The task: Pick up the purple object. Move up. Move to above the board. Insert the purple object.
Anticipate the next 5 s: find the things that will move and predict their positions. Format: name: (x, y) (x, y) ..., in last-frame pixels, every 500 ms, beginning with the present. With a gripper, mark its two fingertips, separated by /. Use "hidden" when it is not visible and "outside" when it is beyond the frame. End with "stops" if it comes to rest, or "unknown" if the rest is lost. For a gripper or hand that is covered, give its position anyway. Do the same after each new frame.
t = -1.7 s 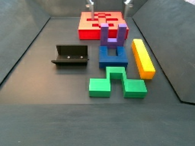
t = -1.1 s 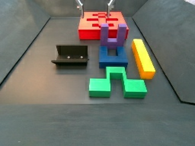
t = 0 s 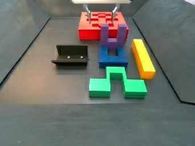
purple U-shaped block: (113, 36) (113, 36) (113, 36) (112, 36) (112, 36) (112, 35) (112, 31) (116, 8) hidden hidden hidden
gripper: (90, 22)/(111, 22) (91, 28)/(111, 28) (92, 32)/(112, 32) (98, 32)/(106, 32) (97, 32)/(106, 31) (98, 32)/(106, 32) (97, 28)/(106, 28) (98, 4)/(109, 4) outside outside outside

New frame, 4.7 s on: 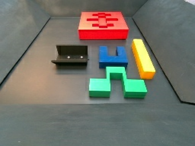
purple U-shaped block: hidden hidden hidden (97, 0) (98, 2) (99, 4) (100, 4) (101, 6) (101, 7) (101, 7) (102, 7)
gripper: outside outside outside outside outside outside outside (90, 0)/(97, 0) (90, 1)/(96, 1) (90, 1)/(97, 0) (92, 1)/(98, 1)

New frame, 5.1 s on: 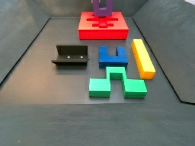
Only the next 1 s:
gripper: (92, 2)/(99, 1) (91, 2)/(98, 2) (90, 6)/(97, 6)

